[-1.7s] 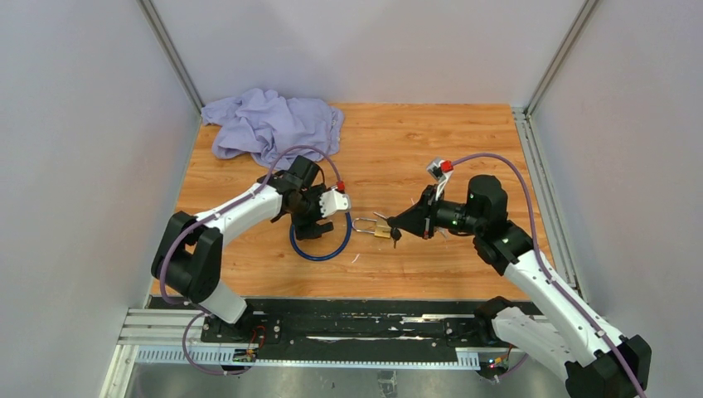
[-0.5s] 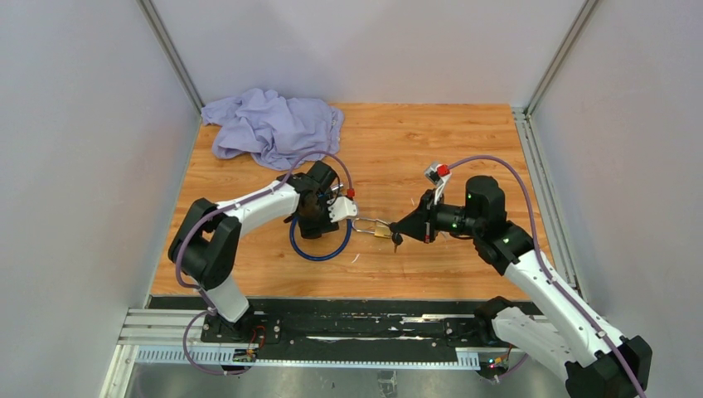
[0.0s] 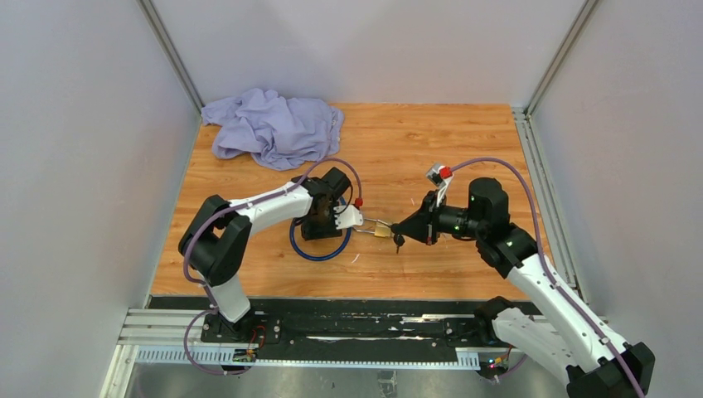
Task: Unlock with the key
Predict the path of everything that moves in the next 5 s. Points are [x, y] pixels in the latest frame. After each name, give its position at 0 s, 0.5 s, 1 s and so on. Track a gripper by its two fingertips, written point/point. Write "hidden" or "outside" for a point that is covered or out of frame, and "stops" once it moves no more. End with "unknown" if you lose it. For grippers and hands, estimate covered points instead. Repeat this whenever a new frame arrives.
black padlock: [310, 229] [310, 229] [310, 224] [313, 198] [306, 179] [305, 180] [320, 197] [325, 205] stops
bunch of black-headed keys: [394, 233] [395, 234] [395, 233] [395, 230] [385, 222] [373, 216] [376, 217] [374, 221] [369, 222] stops
robot's left gripper: [310, 223]/[311, 238] [309, 221]/[310, 234] [309, 226]/[310, 235] [320, 210]/[322, 218] [308, 180]/[312, 186] [302, 175]/[302, 180] [327, 200]/[324, 206] [328, 204]/[325, 210] stops
robot's right gripper: [395, 227]/[396, 227] [396, 229]/[396, 228] [396, 229]/[397, 228] [397, 225]/[397, 224] [388, 216]/[388, 215] [368, 205]/[369, 204] [373, 210]/[373, 209] [374, 212]/[374, 211] [367, 217]/[367, 216] stops

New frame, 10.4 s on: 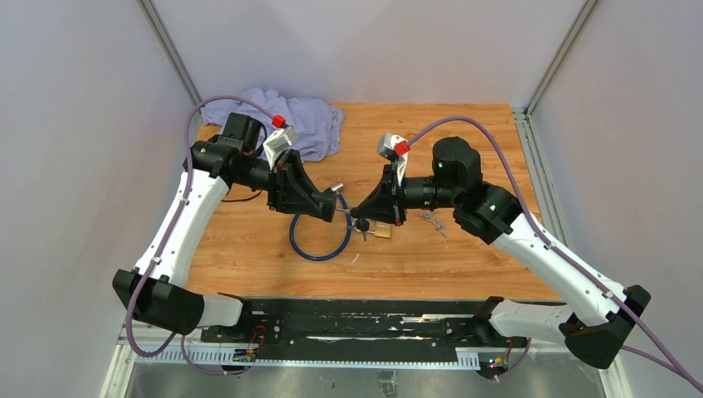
black padlock: [322, 206] [321, 206] [321, 208] [319, 210] [314, 201] [308, 187] [307, 187] [317, 216] [310, 227] stops
bunch of black-headed keys: [356, 220] [354, 220] [352, 221] [346, 221] [360, 217] [362, 215] [368, 215] [378, 215] stops
robot's left gripper: [326, 204]/[323, 211] [324, 203]/[321, 210] [324, 203]/[322, 210] [324, 203]/[321, 210] [319, 194]/[317, 201] [309, 171]/[309, 177] [304, 172]/[307, 177] [321, 214]/[325, 220] [313, 222]/[318, 228] stops
robot's right gripper: [354, 213]/[354, 212] [350, 213]/[351, 212] [345, 213]/[346, 212] [337, 211]/[338, 210] [354, 208]/[354, 207] [358, 207]/[358, 206] [360, 204]/[361, 203] [377, 205]/[378, 204] stops

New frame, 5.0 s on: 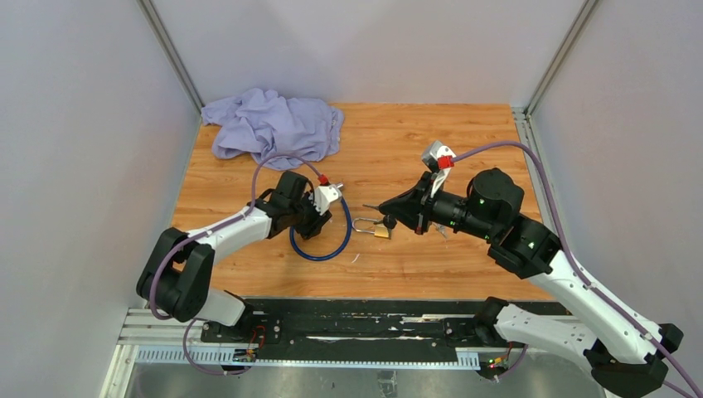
bunch of black-headed keys: [383, 217] [382, 213] [372, 215] [359, 215] [351, 215] stops
robot's left gripper: [313, 219]/[320, 230] [313, 203]/[326, 223] [330, 190]/[331, 219] [337, 209]/[332, 224] [336, 214]/[335, 216] stops
robot's right gripper: [381, 205]/[382, 204] [379, 202]/[380, 201] [368, 205]/[368, 204] [354, 207]/[354, 206] [346, 205]/[346, 204] [344, 207]/[345, 206] [344, 208]/[344, 207] [341, 216]/[346, 205] [337, 217]/[341, 200] [341, 215]/[342, 207] [344, 216]/[346, 204]

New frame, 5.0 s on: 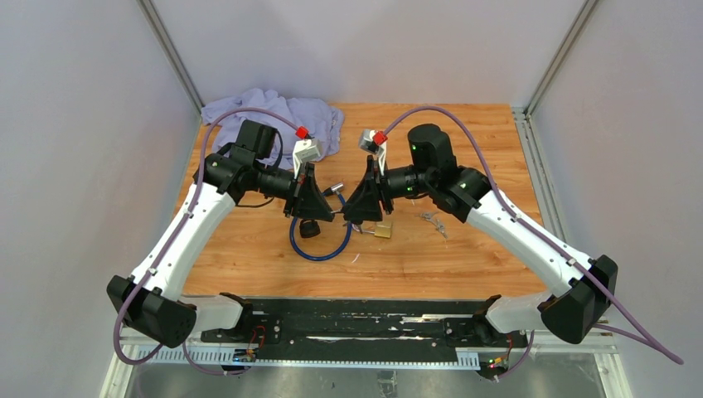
black padlock: [309, 228] [309, 228] [309, 228] [309, 228] [309, 228] [309, 228] [309, 228] [309, 228] [310, 227] [315, 191] [322, 166]
bunch of black-headed keys: [350, 218] [355, 221] [361, 225] [366, 229] [371, 224] [377, 221] [382, 222] [382, 222] [383, 223] [383, 218] [379, 210]
robot's left gripper: [333, 217]/[333, 217] [333, 217]/[333, 218] [331, 207]/[333, 224] [304, 182]/[316, 211] [274, 170]/[294, 198] [302, 202]/[315, 228] [306, 215]/[315, 234] [308, 221]/[313, 234] [308, 224]/[311, 230] [328, 193]/[332, 198] [326, 170]/[328, 175]
robot's right gripper: [344, 216]/[346, 205] [344, 212]/[344, 211] [346, 217]/[346, 216] [361, 220]/[361, 220] [367, 217]/[367, 216] [374, 213]/[374, 212] [379, 214]/[379, 213] [379, 214]/[379, 213] [380, 214]/[380, 214] [381, 213]/[382, 212] [373, 200]/[373, 199]

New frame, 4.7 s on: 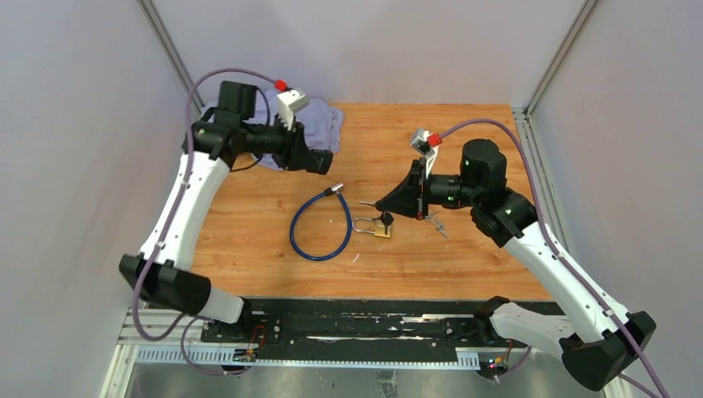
black padlock: [317, 161] [327, 171] [332, 184] stops
bunch of black-headed keys: [381, 212] [377, 209] [380, 202] [377, 201] [375, 201] [375, 200] [374, 199] [373, 198] stops
robot's left gripper: [316, 159]/[320, 164] [328, 166]/[327, 171] [331, 183]/[329, 188] stops
robot's right gripper: [378, 205]/[378, 204] [371, 200]/[371, 199] [378, 192]/[378, 191] [372, 195]/[373, 194] [370, 195]/[370, 194] [370, 193]/[370, 192] [369, 193]/[369, 191] stops

